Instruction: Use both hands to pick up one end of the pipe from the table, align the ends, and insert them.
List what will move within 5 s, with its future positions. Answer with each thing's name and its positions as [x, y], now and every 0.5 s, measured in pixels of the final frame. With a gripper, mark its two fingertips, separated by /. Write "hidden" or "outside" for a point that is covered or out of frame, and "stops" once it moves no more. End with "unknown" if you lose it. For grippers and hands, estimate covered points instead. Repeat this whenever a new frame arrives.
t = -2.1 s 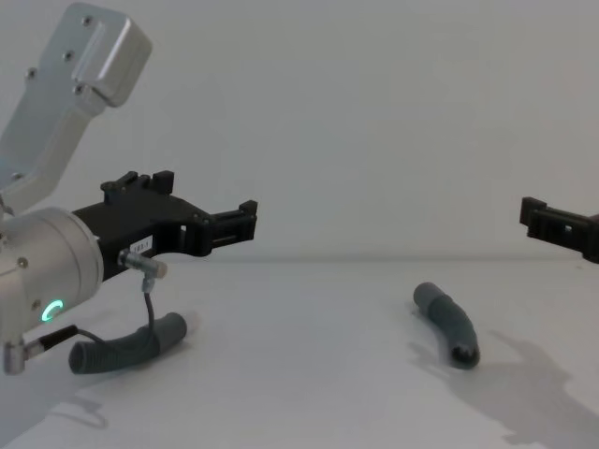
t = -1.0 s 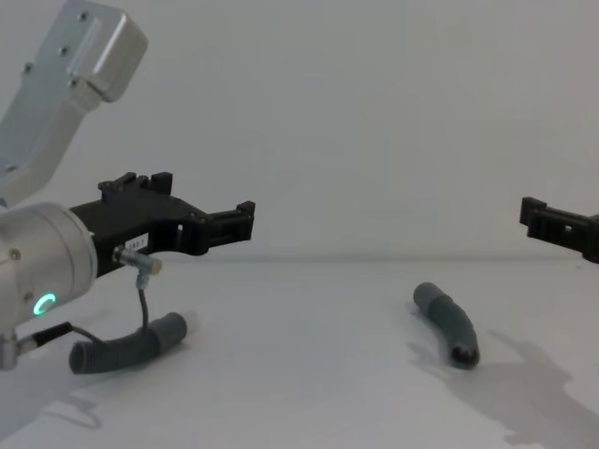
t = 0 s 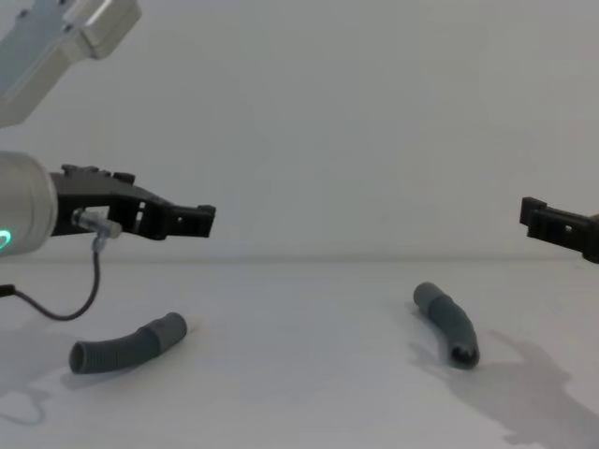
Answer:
gray corrugated pipe with white connector: [134, 349] [134, 349] [134, 349] [134, 349] [134, 349] [134, 349] [134, 350] [135, 352] [146, 335] [159, 312] [204, 282]
robot's left gripper: [135, 180]/[210, 214] [117, 215]/[191, 246] [114, 238]/[186, 266] [115, 269]/[185, 295] [114, 289]/[181, 315] [121, 303]/[185, 329] [134, 317]/[192, 340] [146, 328]/[178, 340] [149, 332]/[170, 340] [173, 294]/[193, 303] [220, 254]/[239, 263]

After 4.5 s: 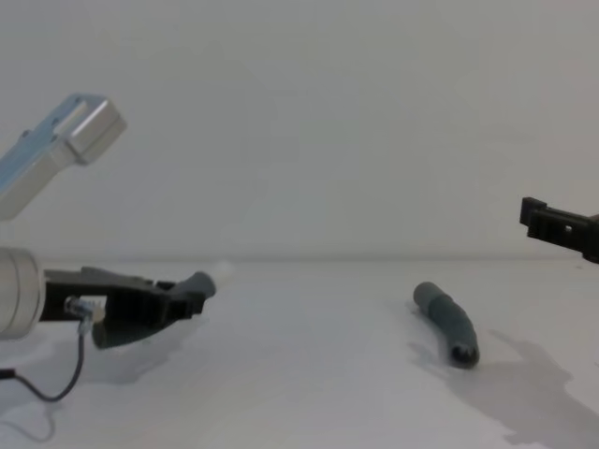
gray corrugated pipe with white connector: [159, 312] [204, 282] [250, 251] [275, 245] [280, 244] [274, 244] stops
robot's left gripper: [173, 294]/[193, 303] [220, 254]/[239, 263] [266, 236]/[281, 247] [301, 231]/[311, 242] [313, 232]/[318, 243] [305, 232]/[309, 244] [302, 232]/[305, 244] stops
robot's right gripper: [524, 206]/outside [524, 206]/outside [524, 206]/outside [524, 206]/outside [524, 206]/outside [524, 206]/outside [471, 211]/[553, 198] [430, 227]/[508, 208] [429, 248]/[505, 229] [423, 274]/[500, 262] [412, 294]/[487, 281]

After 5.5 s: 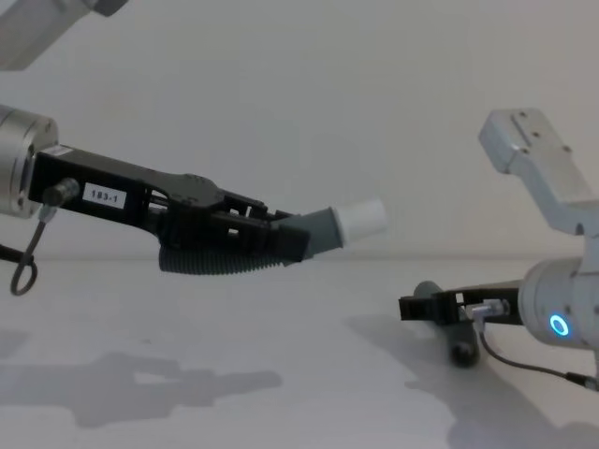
gray corrugated pipe with open socket: [450, 323] [450, 323] [451, 322] [457, 322] [461, 305] [464, 255] [477, 220] [520, 204] [572, 192] [596, 176] [570, 153]
robot's right gripper: [405, 304]/[479, 290] [410, 305]/[480, 294] [430, 309]/[469, 304] [443, 313]/[461, 311] [443, 293]/[460, 291] [442, 240]/[458, 235] [448, 205]/[462, 196] [480, 196]/[489, 182] [552, 191]/[554, 171] outside/[596, 149] [555, 148]/[547, 119]

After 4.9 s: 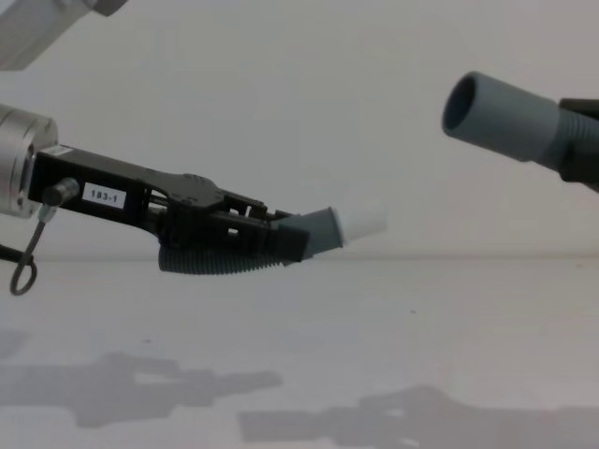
gray corrugated pipe with open socket: [582, 149] [528, 167] [512, 177] [526, 186] [519, 199] [513, 198] [507, 197] [500, 197] [490, 204] [484, 207] [481, 209]
robot's right gripper: [567, 151]/[558, 122] [509, 179]/[502, 149] [493, 188]/[486, 158] [510, 194]/[502, 165] [503, 211]/[495, 182] [496, 198]/[490, 170] [491, 198]/[485, 170] [484, 208]/[477, 180] [472, 213]/[466, 185] [465, 216]/[458, 188] [460, 217]/[453, 190]

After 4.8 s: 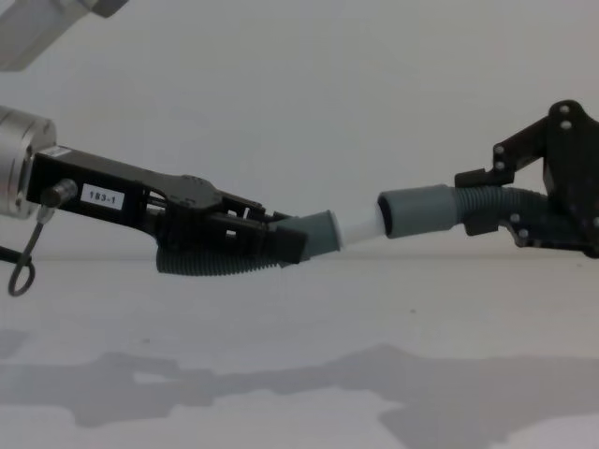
gray corrugated pipe with open socket: [482, 209] [480, 210] [487, 214] [491, 213] [495, 215] [490, 215] [484, 214] [478, 212] [471, 209] [463, 207] [453, 206]
robot's right gripper: [462, 217]/[455, 190] [458, 220]/[452, 193] [466, 225]/[459, 198] [474, 223]/[467, 196] [480, 224]/[472, 198] [475, 225]/[468, 198] [468, 226]/[462, 199] [460, 219]/[454, 192] [453, 218]/[447, 191] [447, 217]/[440, 189] [435, 216]/[428, 188]

